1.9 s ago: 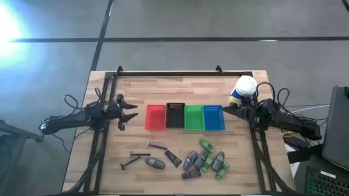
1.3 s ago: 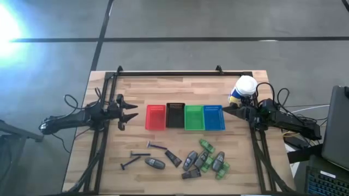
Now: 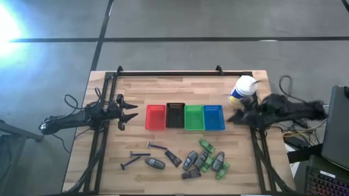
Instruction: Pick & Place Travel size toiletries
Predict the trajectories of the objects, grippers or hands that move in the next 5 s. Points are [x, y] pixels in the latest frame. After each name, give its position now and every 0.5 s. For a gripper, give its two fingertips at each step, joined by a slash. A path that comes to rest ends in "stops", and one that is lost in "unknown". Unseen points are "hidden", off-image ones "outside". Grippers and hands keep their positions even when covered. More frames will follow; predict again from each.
small green bottle: [222, 171] [222, 171] [222, 171] [222, 171] [222, 170] [226, 153] [221, 123] [212, 118] stops
robot's right gripper: [231, 126]/[225, 123] [240, 153]/[239, 144] [239, 173]/[231, 163] [229, 174]/[222, 165] [226, 172]/[223, 166] [229, 162]/[231, 158] [216, 125]/[220, 126] [212, 119]/[218, 119] [214, 141]/[221, 136] [207, 150]/[213, 143] [209, 148]/[211, 145]

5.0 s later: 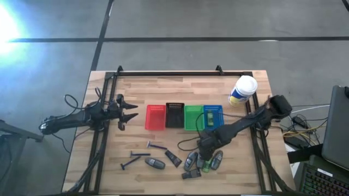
small green bottle: [207, 145] [215, 117] [216, 120] stops
small green bottle: [207, 163] [207, 163] [207, 163] hidden hidden hidden [208, 162] [209, 151] [210, 134] [212, 117] [212, 118]
robot's right gripper: [209, 148]/[211, 145] [214, 120]/[219, 120] [212, 121]/[221, 120] [216, 159]/[215, 148] [211, 165]/[207, 157] [208, 169]/[215, 166] [203, 169]/[211, 168] [206, 168]/[212, 166] [214, 133]/[219, 132] [209, 122]/[217, 121] [216, 151]/[227, 147]

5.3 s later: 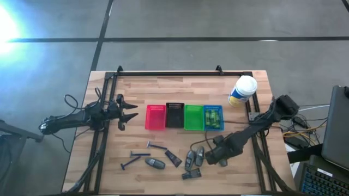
gray roll-on deodorant: [221, 156] [216, 154] [198, 121] [193, 115] [193, 116] [193, 116] stops
gray roll-on deodorant: [200, 156] [200, 156] [200, 156] [200, 156] [200, 156] [200, 156] [200, 156] [203, 157] [198, 134] [192, 119] [189, 116]
robot's left gripper: [138, 107]/[138, 114] [138, 107]/[138, 114] [138, 107]/[138, 114] [138, 107]/[138, 114] [136, 104]/[136, 109] [138, 104]/[137, 106] [139, 107]/[140, 109] [139, 106]/[140, 109] [138, 102]/[139, 105] stops
robot's right gripper: [214, 160]/[227, 156] [213, 159]/[220, 157] [191, 122]/[198, 121] [189, 115]/[199, 114] [192, 134]/[203, 131] [200, 152]/[212, 152] [196, 156]/[208, 156] [199, 159]/[207, 158] [193, 142]/[199, 142] [187, 115]/[194, 116] [185, 117]/[194, 117]

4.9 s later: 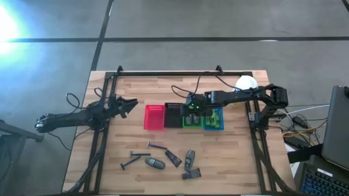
gray roll-on deodorant: [190, 160] [190, 160] [191, 161] [195, 164] [204, 168] [203, 168] [203, 167] [199, 149] [192, 117] [193, 113] [193, 113]
robot's right gripper: [184, 116]/[194, 116] [189, 143]/[201, 144] [185, 154]/[196, 154] [188, 160]/[197, 156] [198, 161]/[207, 158] [195, 165]/[207, 163] [197, 166]/[207, 165] [198, 149]/[205, 148] [187, 112]/[193, 112] [191, 114]/[200, 113] [191, 156]/[195, 146]

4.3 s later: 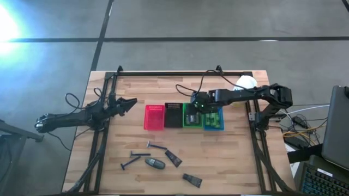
black squeeze tube: [193, 180] hidden hidden hidden hidden hidden hidden [180, 133] [174, 122] hidden hidden
robot's left gripper: [137, 100]/[138, 101] [137, 100]/[137, 101] [138, 101]/[138, 103] [138, 102]/[138, 104] [138, 102]/[138, 104] [138, 102]/[139, 104] [138, 102]/[139, 104] [138, 102]/[138, 103] [139, 106]/[138, 108] [148, 113]/[147, 115] [164, 112]/[165, 119]
robot's right gripper: [191, 113]/[199, 112] [188, 137]/[196, 130] [186, 174]/[190, 162] [182, 184]/[185, 171] [184, 184]/[189, 172] [190, 180]/[192, 174] [189, 153]/[193, 150] [176, 131]/[180, 129] [170, 111]/[173, 111] [166, 102]/[169, 101] [166, 102]/[169, 101]

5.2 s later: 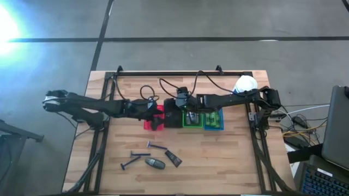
robot's left gripper: [164, 112]/[168, 119] [170, 110]/[173, 116] [168, 109]/[171, 113] [169, 111]/[169, 111] [169, 118]/[169, 118] [177, 119]/[177, 120] [174, 119]/[178, 120] [168, 149]/[166, 155] [172, 153]/[168, 160] stops
robot's right gripper: [166, 102]/[169, 101] [164, 101]/[168, 101] [165, 102]/[168, 102] [165, 103]/[169, 102] [180, 98]/[187, 97] [182, 100]/[191, 98] [183, 107]/[194, 103] [187, 127]/[197, 121] [192, 140]/[202, 133] [194, 143]/[204, 137] [195, 142]/[205, 136]

